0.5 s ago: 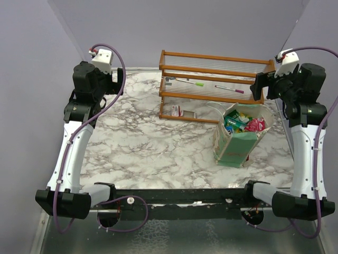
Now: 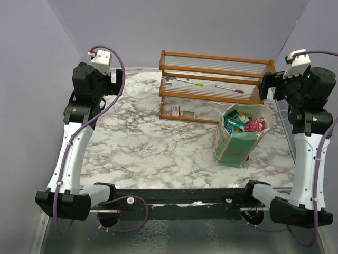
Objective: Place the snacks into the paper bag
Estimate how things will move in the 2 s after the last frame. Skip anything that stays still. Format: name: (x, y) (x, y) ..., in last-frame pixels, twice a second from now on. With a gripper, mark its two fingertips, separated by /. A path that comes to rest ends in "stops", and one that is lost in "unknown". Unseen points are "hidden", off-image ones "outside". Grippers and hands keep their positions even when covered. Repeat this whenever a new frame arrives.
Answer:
robot's left gripper: (96, 76)/(119, 80) (91, 76)/(116, 80) stops
robot's right gripper: (259, 84)/(284, 79) (262, 86)/(289, 81) (266, 88)/(294, 82) (266, 89)/(294, 82) (264, 90)/(292, 83)

